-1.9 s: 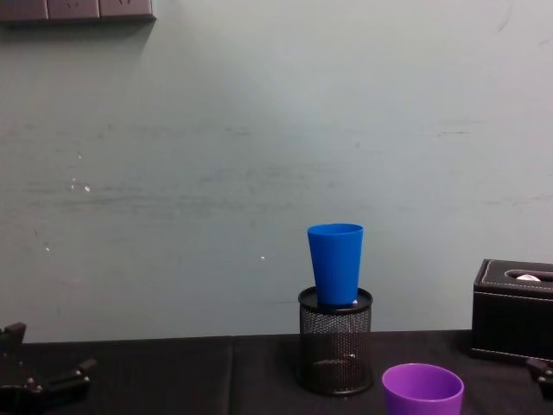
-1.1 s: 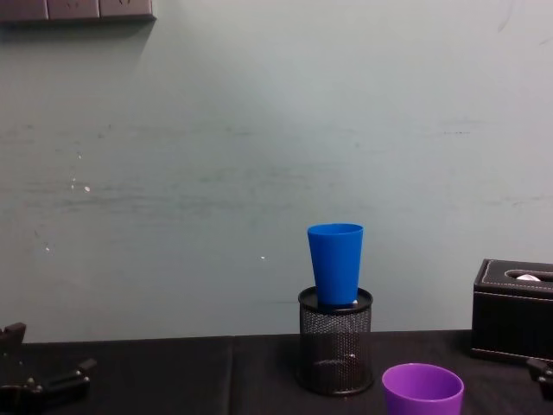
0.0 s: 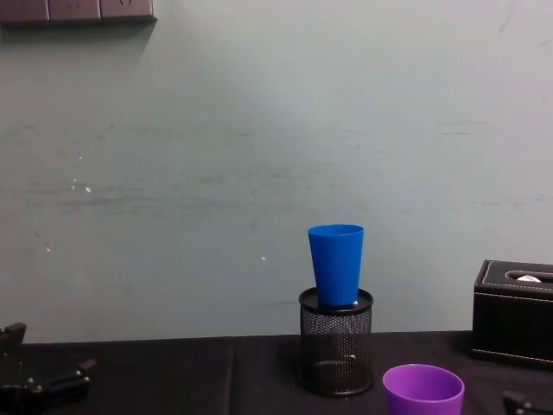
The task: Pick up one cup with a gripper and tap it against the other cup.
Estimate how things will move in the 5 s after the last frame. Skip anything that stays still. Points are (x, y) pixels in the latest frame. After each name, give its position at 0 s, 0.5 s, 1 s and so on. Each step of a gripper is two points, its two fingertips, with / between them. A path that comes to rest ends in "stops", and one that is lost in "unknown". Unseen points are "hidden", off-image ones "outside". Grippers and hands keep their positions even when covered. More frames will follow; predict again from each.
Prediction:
purple plastic cup: (423, 405) (423, 405) (423, 405) (423, 405) (423, 405) (423, 405) (425, 404) (426, 404) (426, 400) (429, 384) (438, 355)
robot's right gripper: (511, 400)/outside outside/(527, 388) outside/(493, 390) outside/(468, 382) (392, 413)/(455, 377) (388, 413)/(450, 378) (392, 410)/(445, 380) (395, 408)/(442, 382) (395, 408)/(442, 382) (394, 386)/(440, 359) (408, 334)/(455, 311)

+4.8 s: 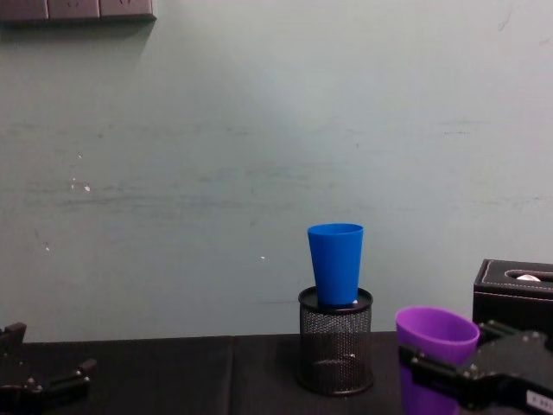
purple plastic cup: (435, 365) (442, 341) (450, 317) (457, 293) (457, 294) (451, 283) (422, 278) (407, 269) (394, 263) (383, 258) (376, 257)
robot's right gripper: (403, 353)/(450, 328) (414, 309)/(461, 287) (427, 277)/(474, 256) (425, 279)/(472, 258) (425, 280)/(472, 259) (420, 268)/(466, 250) (395, 266)/(438, 248) (381, 251)/(423, 236) (366, 248)/(407, 233) (357, 245)/(397, 229) (350, 245)/(390, 229)

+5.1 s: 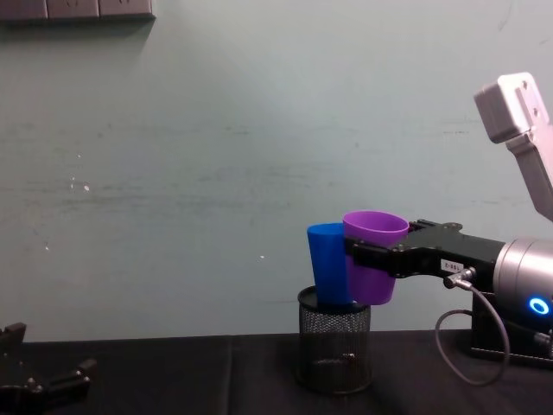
purple plastic cup: (374, 257) (367, 255) (364, 252) (365, 247) (372, 253) (381, 259) (387, 264) (384, 267) (381, 271) (387, 296) (398, 335)
robot's right gripper: (349, 244)/(388, 227) (343, 244)/(382, 227) (340, 241)/(378, 224) (341, 234)/(379, 217) (347, 242)/(386, 225) (361, 249)/(401, 232) (361, 250)/(402, 233) (361, 249)/(401, 233) (359, 247)/(399, 229) (354, 284)/(396, 264) (368, 327)/(412, 309)

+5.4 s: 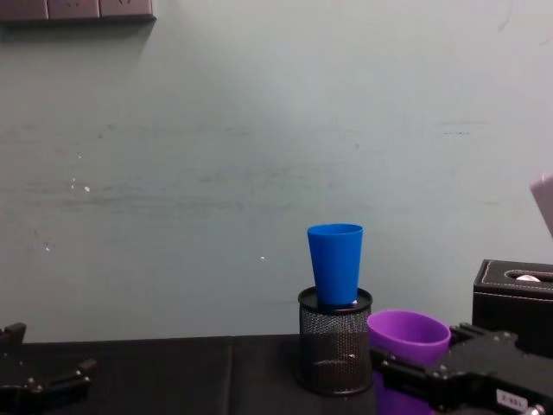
purple plastic cup: (407, 367) (414, 385) (420, 400) (418, 403) stops
robot's right gripper: (376, 354)/(423, 330) (385, 382)/(433, 358) (388, 401)/(436, 377) (384, 409)/(431, 383) (383, 409)/(434, 381) (378, 413)/(441, 378) (379, 410)/(442, 376) (371, 397)/(434, 361) (371, 371)/(435, 337) (372, 340)/(436, 309) (372, 340)/(437, 309)

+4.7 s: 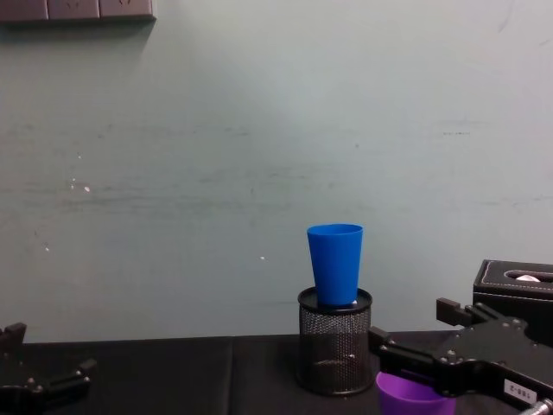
robot's right gripper: (372, 339)/(437, 308) (372, 341)/(437, 310) (372, 342)/(437, 310) (372, 342)/(437, 311) (388, 329)/(454, 302) (451, 315)/(521, 299) (483, 337)/outside (490, 364)/outside stops

